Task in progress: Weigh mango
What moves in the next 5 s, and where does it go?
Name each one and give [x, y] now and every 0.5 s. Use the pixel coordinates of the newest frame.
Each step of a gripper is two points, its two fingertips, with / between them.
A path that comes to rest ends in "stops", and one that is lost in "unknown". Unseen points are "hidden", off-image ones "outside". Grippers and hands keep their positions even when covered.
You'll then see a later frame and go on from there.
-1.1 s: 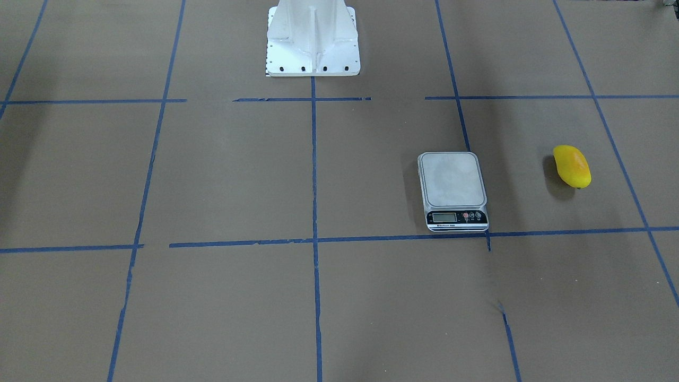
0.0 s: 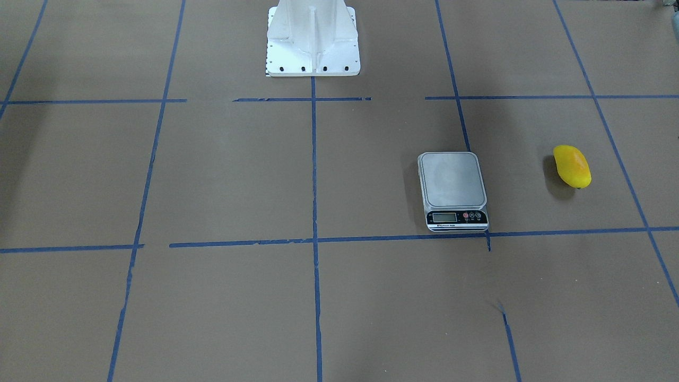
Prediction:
yellow mango: [572, 167] [572, 167] [572, 167] [572, 167] [572, 167] [572, 166] [579, 161] [585, 155] [516, 164] [471, 172] [459, 174]
robot's left gripper: outside [643, 158]/[607, 159] [603, 168]/[571, 168] [590, 168]/[558, 167] [584, 167]/[552, 166] [577, 166]/[555, 165] [580, 144]/[558, 142] [595, 148]/[569, 148] [515, 158]/[490, 159] [473, 171]/[450, 172] [465, 172]/[441, 172]

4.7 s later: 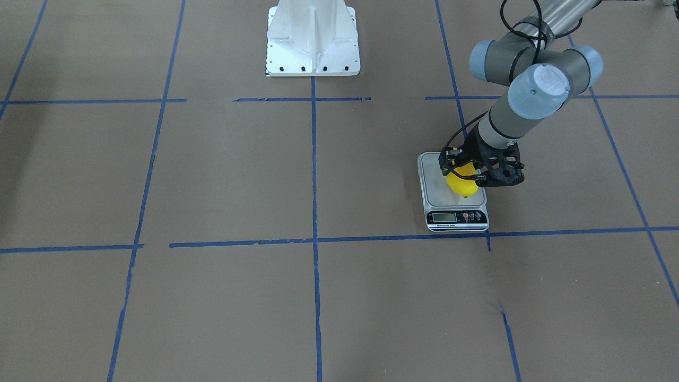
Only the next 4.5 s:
robot's left gripper: [467, 171]/[445, 172] [469, 172]/[437, 172] [496, 175]/[460, 174] [620, 177]/[573, 171] outside outside outside outside stops

